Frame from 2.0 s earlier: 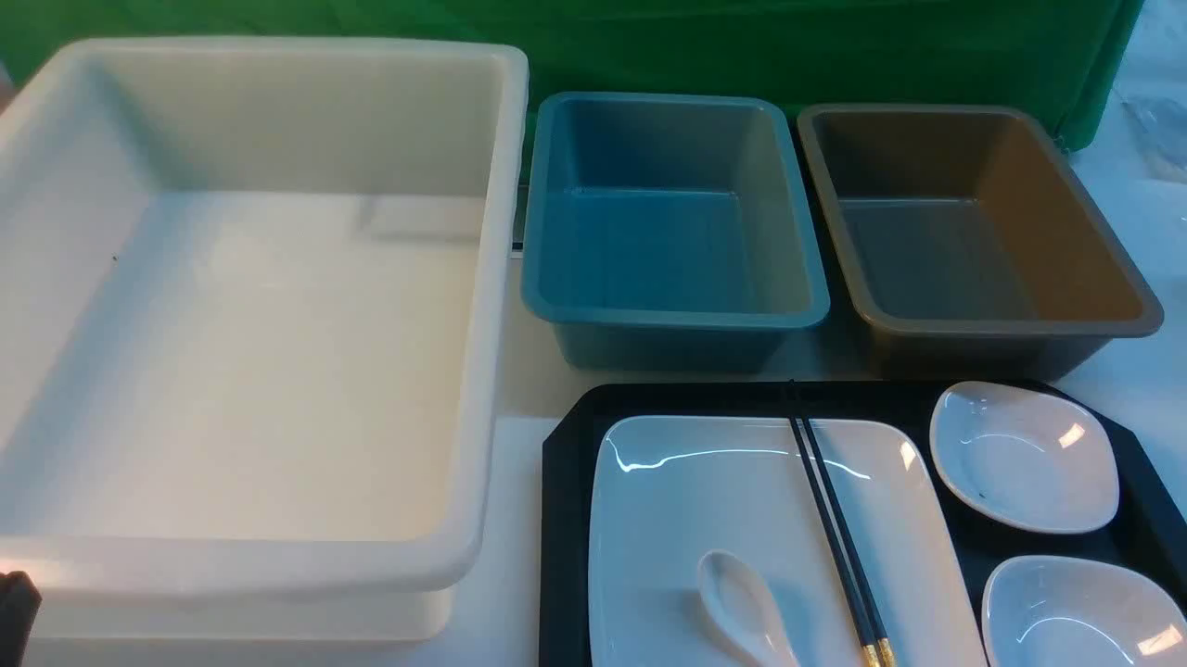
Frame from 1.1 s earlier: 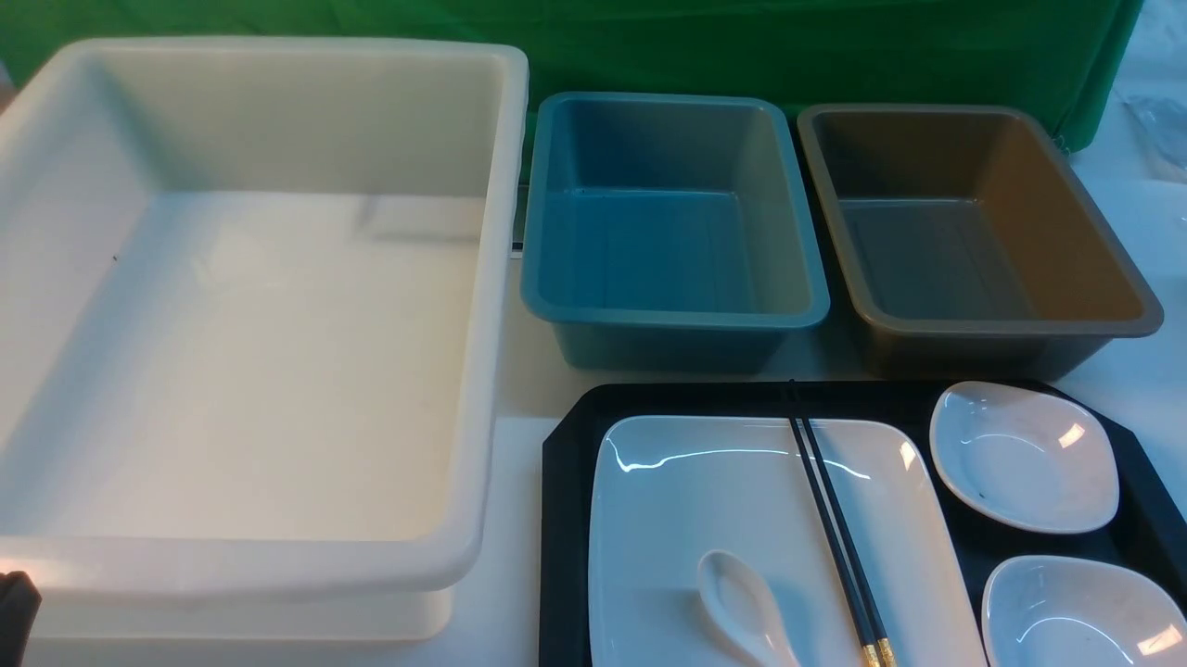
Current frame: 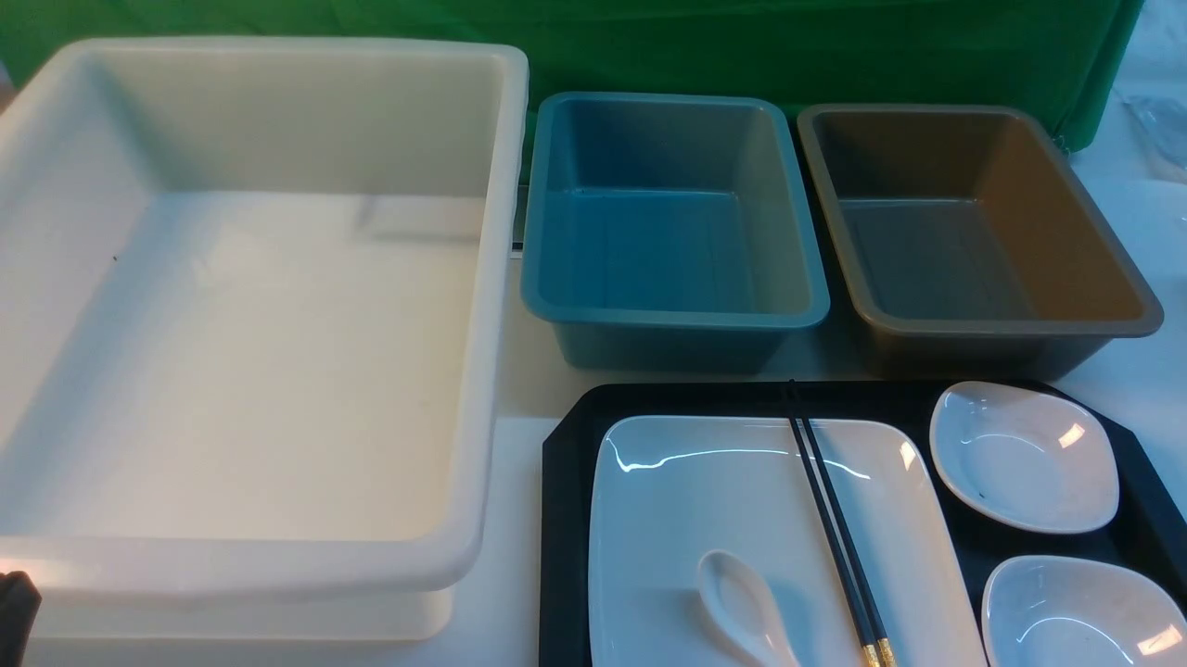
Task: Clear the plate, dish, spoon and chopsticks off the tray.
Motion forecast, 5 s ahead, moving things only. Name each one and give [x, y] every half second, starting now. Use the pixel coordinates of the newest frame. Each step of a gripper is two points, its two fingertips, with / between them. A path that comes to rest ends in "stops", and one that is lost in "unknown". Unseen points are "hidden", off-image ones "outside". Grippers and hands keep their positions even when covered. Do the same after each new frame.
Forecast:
pair of black chopsticks: [840, 534] [840, 534] [840, 534] [840, 534] [840, 534] [840, 534] [840, 534] [840, 534] [840, 533] [846, 492] [892, 288]
robot's left gripper: [9, 608]/[13, 607] [9, 608]/[13, 607] outside/[2, 576] outside outside [101, 353]/[104, 353] [122, 323]/[125, 323] [125, 346]/[129, 346] [125, 342]/[128, 342] [126, 331]/[129, 331] [131, 319]/[134, 319]
robot's right gripper: outside outside outside outside outside outside [1060, 481]/[1068, 480] [796, 467]/[875, 445] [786, 525]/[858, 505] [819, 498]/[838, 493] [937, 166]/[959, 164]

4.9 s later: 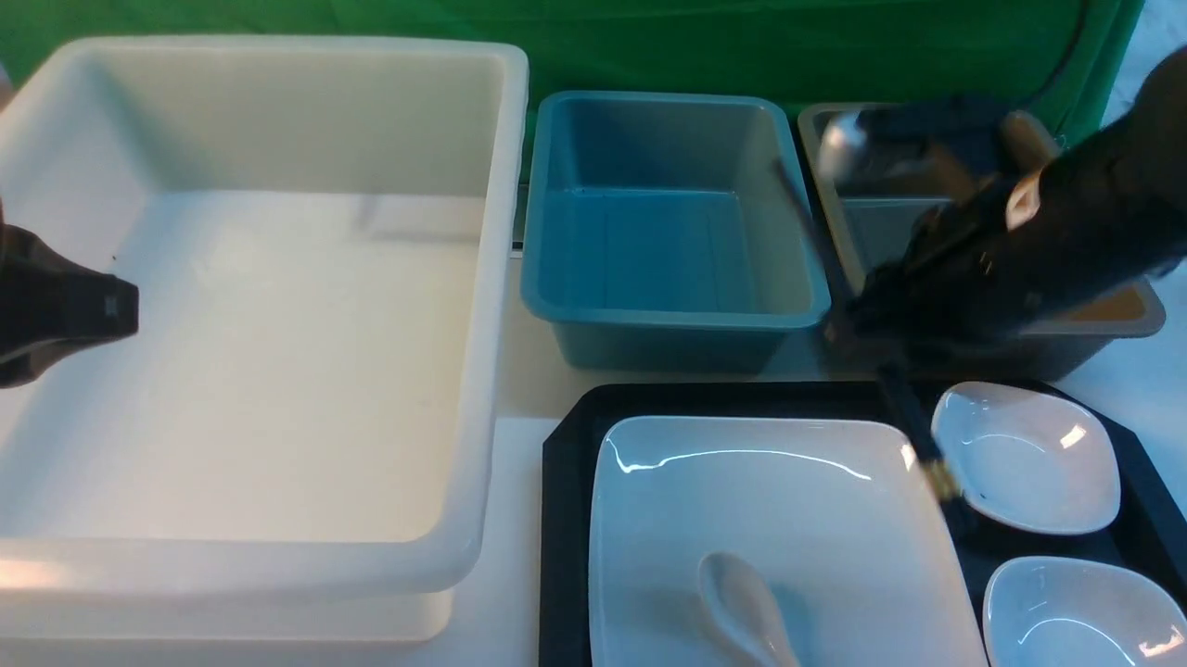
pair of black chopsticks: [870, 335] [981, 96] [918, 271] [929, 271] stops
white soup spoon: [753, 619] [753, 619] [753, 619] [753, 619] [753, 619] [753, 619] [756, 439] [760, 213] [728, 106] [655, 166] [629, 192]
robot's left gripper: [131, 319]/[134, 319] [132, 322]/[136, 322] [129, 326]/[132, 325] [128, 322]/[131, 322] [126, 323]/[130, 324] [119, 326]/[123, 326] [120, 331]/[124, 331] [122, 331]/[125, 331] [110, 334]/[114, 334] [104, 339]/[107, 339] [105, 345]/[109, 345]
robot's right gripper: [865, 301]/[886, 296] [985, 45]/[1004, 45] [937, 162]/[979, 162] [976, 158]/[981, 158] [765, 606]/[840, 544] outside/[811, 648] [767, 665]/[787, 651] [807, 143]/[831, 139] [713, 88]/[763, 89] [890, 84]/[900, 82] [1058, 563]/[1098, 551]

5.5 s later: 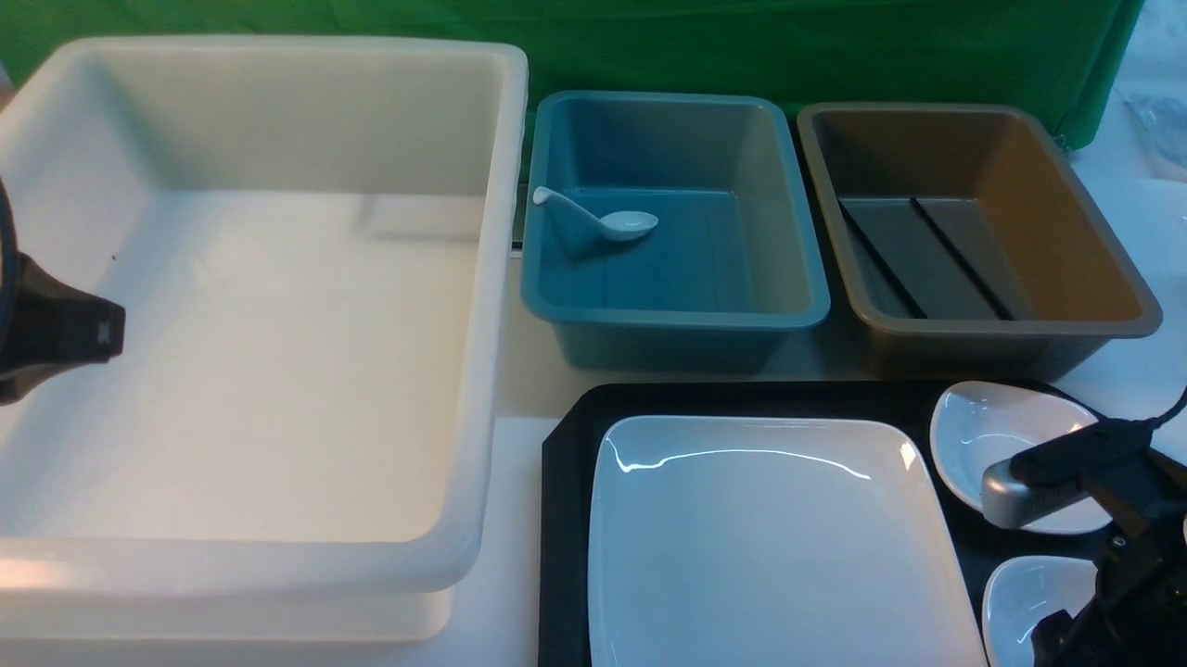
small white dish: [1089, 630] [1089, 630] [1089, 630] [1089, 630] [1086, 630] [1104, 630] [1133, 603] [1107, 404] [666, 122] [245, 282] [257, 362]
robot's left gripper: [116, 340]/[119, 340] [136, 337]/[139, 337] [255, 291]/[255, 291] [516, 153]/[516, 153] [519, 203]/[519, 203] [400, 232]/[401, 232] [324, 231]/[326, 232] [258, 263]/[260, 263] outside outside outside
robot's right gripper: outside/[1109, 646] outside outside outside outside outside outside [1098, 384]/[1109, 377] [646, 84]/[655, 78] [249, 252]/[257, 243] [301, 373]/[313, 357]

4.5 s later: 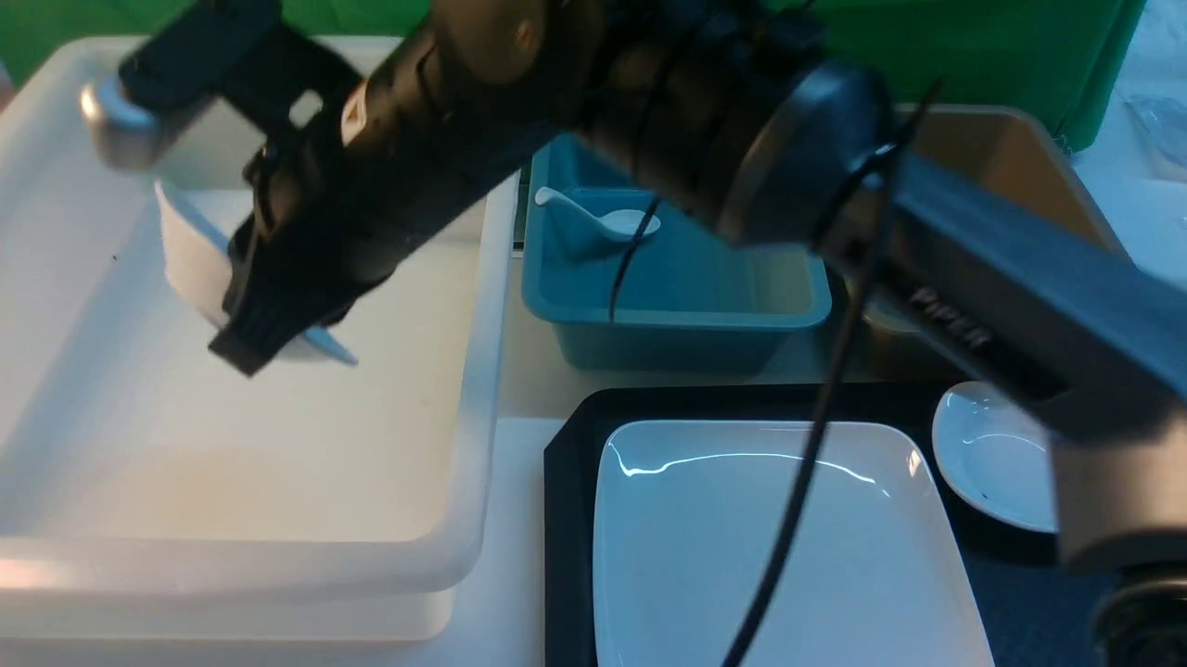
small white dish: [245, 282] [257, 362] [270, 442] [250, 467] [255, 448] [285, 456] [262, 456] stops
small white dish: [1024, 458] [1024, 458] [1024, 458] [1024, 458] [1024, 458] [1024, 458] [1024, 458] [1050, 464] [1036, 418] [835, 172] [306, 235]
robot's right gripper: [249, 252]/[257, 243] [301, 373]/[313, 357] [302, 388]/[337, 349] [689, 60]/[692, 57] [1042, 407]/[1073, 391] [974, 499]/[1035, 462] [978, 509]/[1025, 475] [980, 492]/[1002, 477] [1002, 447]/[1011, 441] [813, 119]/[824, 113] [282, 202]/[293, 193]

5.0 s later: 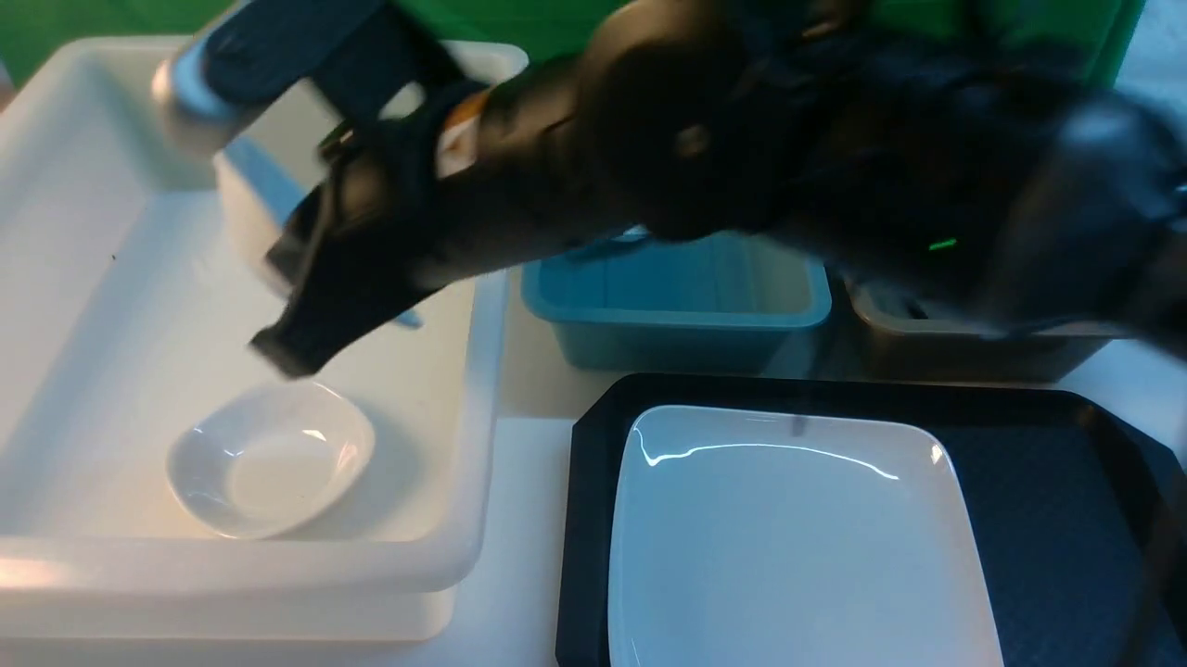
small white dish: [306, 235] [275, 365] [275, 435] [255, 458] stops
large white square plate: [798, 558] [798, 558] [798, 558] [798, 558] [798, 558] [798, 558] [798, 558] [801, 554] [816, 533] [831, 513] [831, 419]
black tray: [888, 550] [888, 550] [888, 550] [888, 550] [888, 550] [888, 550] [888, 550] [887, 550] [878, 549] [869, 549] [864, 548]
robot's left gripper: outside outside outside outside outside outside [31, 220]/[34, 220] [73, 234]/[76, 234] [72, 236]/[75, 237] [69, 236]/[72, 236] [64, 221]/[68, 221]
robot's right gripper: [282, 202]/[293, 193] [246, 349]/[255, 340] [243, 370]/[262, 348] [248, 376]/[274, 346] [845, 76]/[849, 74] [1104, 567]/[1106, 568] outside outside outside [1018, 593]/[1024, 595] [1073, 489]/[1080, 491]

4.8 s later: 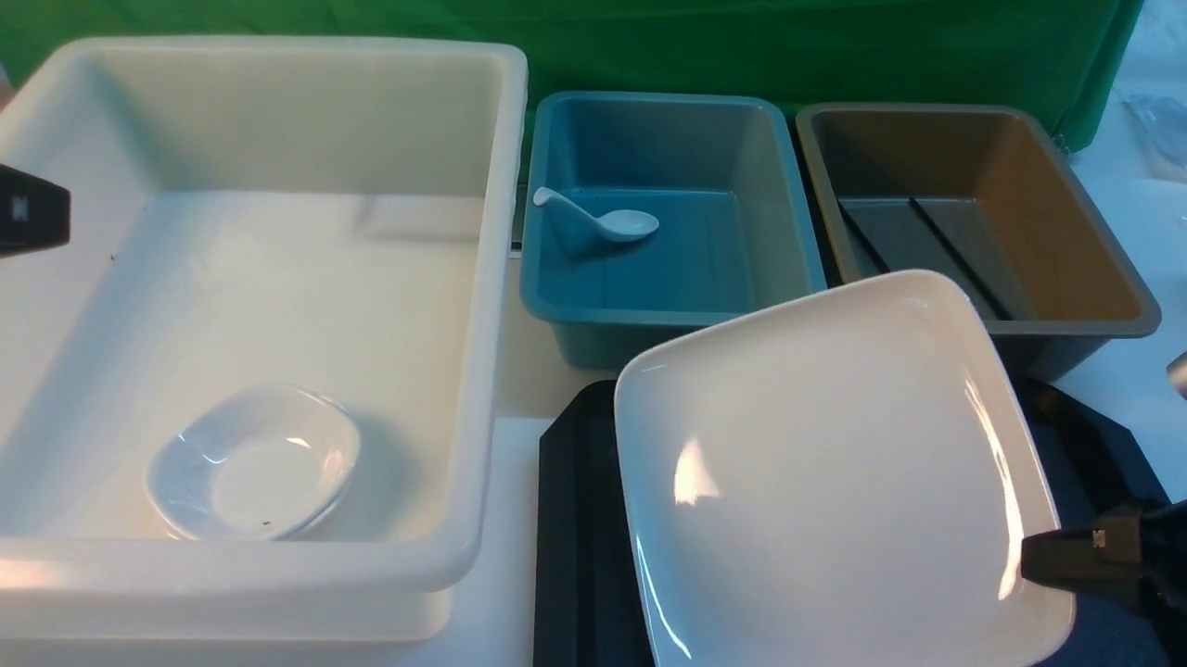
large white square plate: [840, 500] [816, 298] [792, 96] [379, 11] [228, 71] [235, 112] [265, 140] [294, 168] [286, 162] [292, 189] [304, 226]
robot's left gripper: [64, 221]/[68, 221] [65, 221]/[68, 222] [65, 221]/[69, 221] [36, 201]/[40, 201] outside stops
robot's right gripper: [1061, 544]/[1067, 546] [1099, 391]/[1105, 393] [1046, 68]/[1052, 71] outside [436, 56]/[443, 61] [450, 110]/[455, 114] [461, 136]/[468, 139] [473, 128]/[480, 130] [465, 125]/[471, 129] [454, 155]/[461, 162] [450, 163]/[463, 175]

